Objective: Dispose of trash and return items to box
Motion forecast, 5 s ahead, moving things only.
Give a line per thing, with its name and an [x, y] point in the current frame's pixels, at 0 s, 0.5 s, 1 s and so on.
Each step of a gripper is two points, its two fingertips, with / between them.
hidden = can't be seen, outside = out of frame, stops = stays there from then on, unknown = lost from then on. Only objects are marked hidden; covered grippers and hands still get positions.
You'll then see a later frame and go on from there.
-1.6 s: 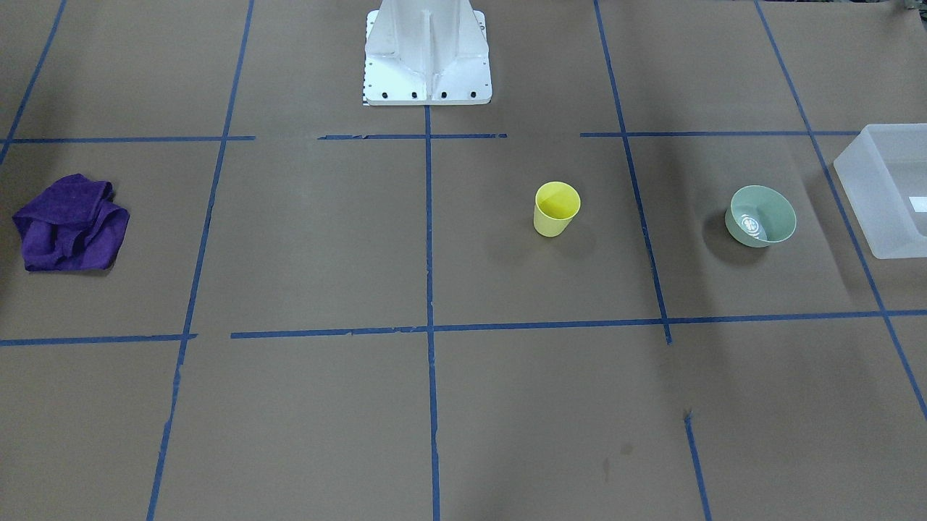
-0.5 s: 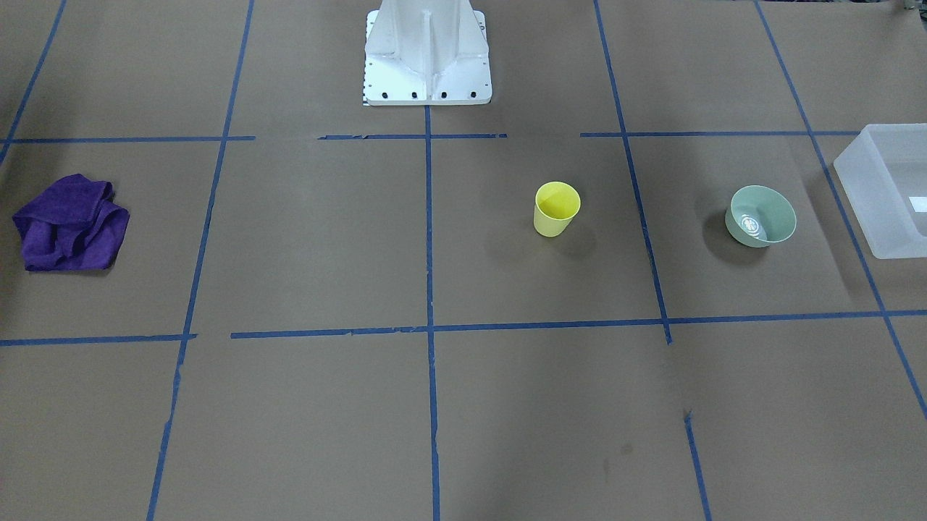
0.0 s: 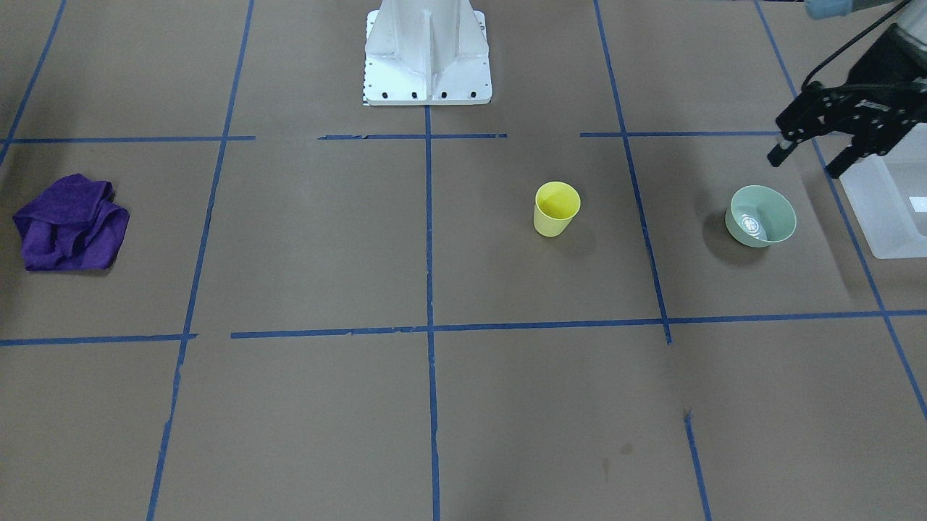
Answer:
yellow cup: [556, 208] [556, 208] [556, 208] [555, 207] [551, 203] [581, 203] [615, 203] [684, 210] [767, 219] hidden hidden
robot's left gripper: [826, 176]/[771, 165] [681, 183]/[634, 181] [615, 199]/[570, 201] [594, 201]/[555, 202] [571, 200]/[562, 200] [590, 202]/[589, 203] [626, 196]/[625, 197] [717, 208]/[715, 208] [798, 216]/[796, 216] [910, 232]/[907, 232] outside
robot's right gripper: outside outside outside outside outside outside [21, 233]/outside [79, 222]/[28, 224] [90, 224]/[39, 225] [82, 227]/[39, 227] [66, 227]/[63, 227]

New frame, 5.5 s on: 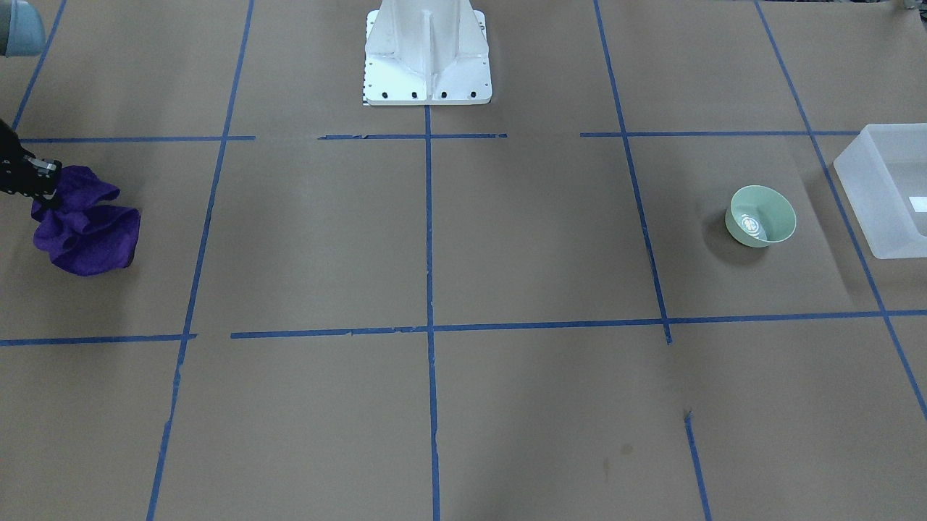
purple cloth: [85, 224] [67, 190] [49, 155] [21, 153] [1, 168] hidden hidden hidden hidden hidden hidden
robot's left gripper: outside outside outside outside outside [923, 191]/[914, 190] outside/[904, 175] outside outside/[913, 185] [849, 217]/[809, 212] [799, 225]/[766, 222]
robot's right gripper: [58, 207]/[57, 207] [43, 160]/[41, 160] [24, 119]/[22, 119] outside outside outside outside outside outside outside outside

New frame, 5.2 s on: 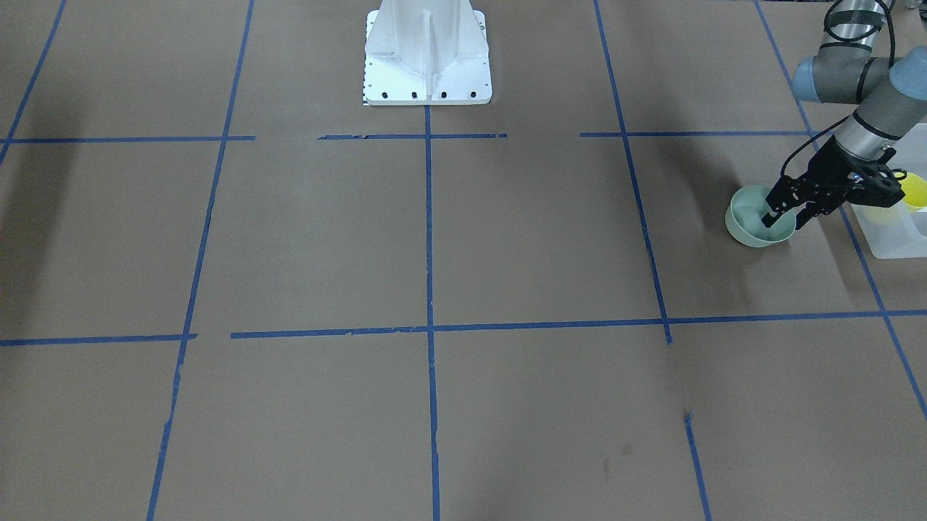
pale green bowl: [760, 216] [750, 206] [739, 197] [748, 189] [811, 186] hidden hidden hidden hidden hidden hidden
robot's left gripper: [792, 227]/[764, 224] [766, 218]/[765, 218] [751, 203]/[750, 202] [762, 194]/[761, 193] [838, 194]/[836, 193] outside outside outside outside outside outside

